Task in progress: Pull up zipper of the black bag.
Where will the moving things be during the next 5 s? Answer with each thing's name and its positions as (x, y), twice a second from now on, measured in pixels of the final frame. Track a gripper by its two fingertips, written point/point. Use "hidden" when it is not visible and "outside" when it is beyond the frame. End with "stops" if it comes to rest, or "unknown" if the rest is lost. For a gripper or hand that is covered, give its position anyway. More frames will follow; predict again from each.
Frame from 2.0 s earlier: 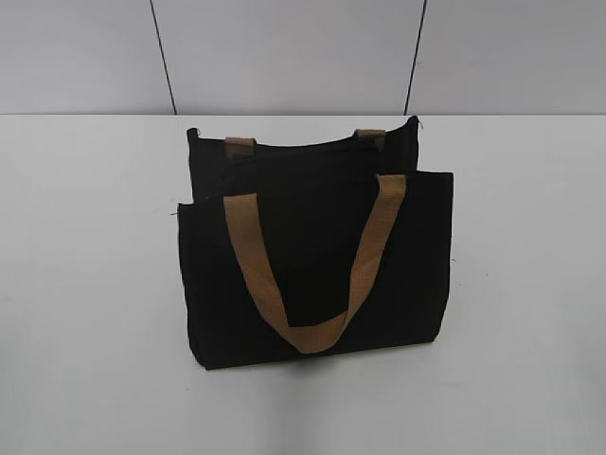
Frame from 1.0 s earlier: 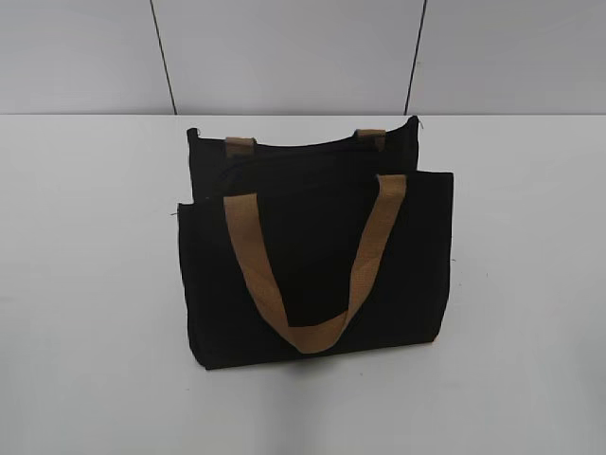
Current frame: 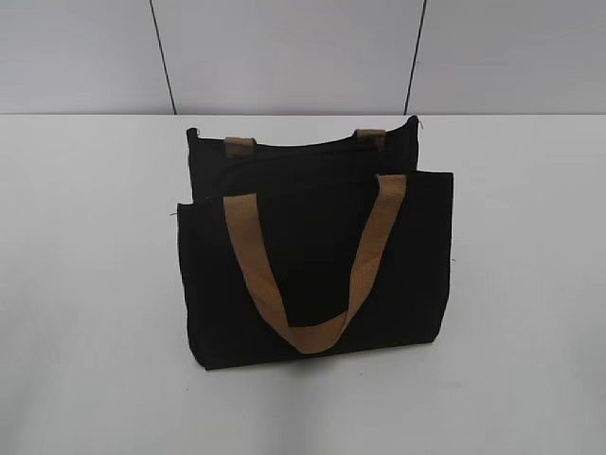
metal zipper pull with ring: hidden hidden hidden hidden hidden hidden hidden hidden (179, 146) (210, 156) (210, 156)
robot's left gripper: outside (18, 236)/(44, 269) (124, 243)/(136, 275) (183, 236)/(191, 265) (207, 250)/(213, 278) (213, 238)/(220, 263) (211, 246)/(214, 257) (197, 231)/(197, 232) (154, 161)/(154, 163) (146, 161)/(147, 164) (146, 162)/(147, 164)
robot's right gripper: outside outside outside outside outside outside outside outside outside (368, 145)/(399, 120) (228, 182)/(249, 150)

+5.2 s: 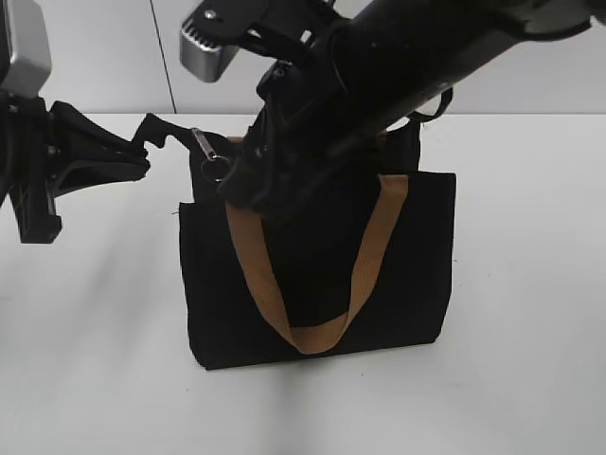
metal zipper pull with ring: (210, 156) (210, 156) (206, 156) (206, 159) (253, 153) (308, 150) (363, 148) (397, 147) (392, 151) (387, 154) (386, 155)
robot's left gripper: (147, 162)/(147, 164) (147, 162)/(147, 164) (146, 162)/(147, 164) (120, 204)/(121, 206) (102, 201)/(103, 203) (100, 201)/(100, 202) (101, 200)/(102, 202) (108, 201)/(109, 202) (94, 190)/(98, 201) (33, 141)/(73, 150) outside
robot's right gripper: (224, 196)/(239, 162) (202, 180)/(223, 150) (208, 179)/(215, 169) (215, 181)/(218, 176) (278, 153)/(278, 153) (367, 155)/(367, 155) (412, 163)/(412, 163) (439, 146)/(439, 146) (454, 131)/(474, 111) (487, 88)/(520, 65) (601, 84)/outside

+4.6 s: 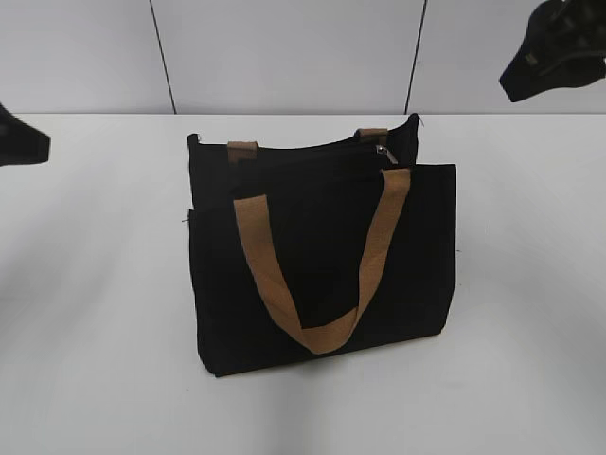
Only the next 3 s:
robot's left gripper: (10, 150)/(52, 154) outside outside outside stops
robot's right gripper: (504, 94)/(540, 73) outside outside outside/(550, 180) outside stops

